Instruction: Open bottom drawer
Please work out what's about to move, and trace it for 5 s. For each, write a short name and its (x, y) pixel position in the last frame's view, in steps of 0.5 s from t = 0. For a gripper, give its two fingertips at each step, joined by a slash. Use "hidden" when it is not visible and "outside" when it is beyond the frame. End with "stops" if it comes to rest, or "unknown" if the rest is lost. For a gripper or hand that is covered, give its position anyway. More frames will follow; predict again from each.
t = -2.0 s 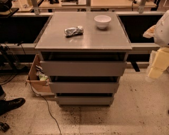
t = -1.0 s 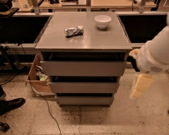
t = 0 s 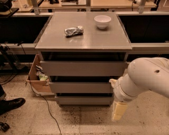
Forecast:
robot gripper: (110, 80)/(114, 121) (106, 85)/(111, 123) (101, 90)/(107, 125) (98, 94)/(104, 126) (97, 97)/(102, 126) (96, 98)/(101, 125) (97, 97)/(100, 122) (97, 97)/(99, 121) (96, 98)/(98, 121) (95, 97)/(96, 118) (93, 95)/(93, 115)

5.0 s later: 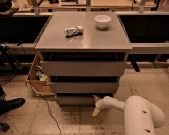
grey bottom drawer: (84, 99) (84, 99) (84, 99) (84, 100) (84, 101) (84, 102) (84, 102) (84, 102) (84, 103) (84, 104) (84, 106)
robot gripper: (93, 95)/(93, 115) (92, 94)/(92, 113) (92, 95)/(91, 112) (92, 97)/(92, 109) (93, 100)/(93, 106) (93, 101)/(93, 109) (96, 100)/(97, 118) (97, 102)/(98, 121) (98, 104)/(98, 118) (98, 107)/(98, 115) (98, 110)/(98, 116)

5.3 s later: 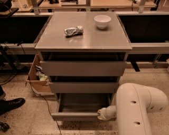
grey bottom drawer: (84, 107) (84, 107) (84, 107) (84, 107) (84, 107) (84, 107) (84, 107) (84, 107) (84, 108) (84, 110) (84, 111)
robot gripper: (98, 112)/(98, 117) (100, 112)/(99, 116) (100, 111)/(100, 115) (98, 106)/(99, 114) (96, 103)/(97, 111) (95, 103)/(95, 107) (93, 105)/(93, 108) (93, 107)/(94, 110) (94, 111)/(94, 113) (96, 115)/(96, 117) (96, 117)/(97, 119)

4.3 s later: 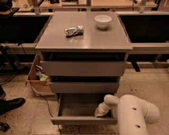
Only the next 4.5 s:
grey bottom drawer: (84, 109) (84, 111) (84, 111) (84, 112) (84, 114) (84, 115) (84, 116) stops
robot gripper: (95, 114)/(96, 116) (96, 116)/(97, 118) (95, 117)/(96, 119) (96, 120)/(97, 122) (97, 122)/(98, 124) (97, 125)/(98, 127) (97, 127)/(98, 129) (99, 127)/(100, 129) (103, 122)/(104, 124) (106, 118)/(107, 120)

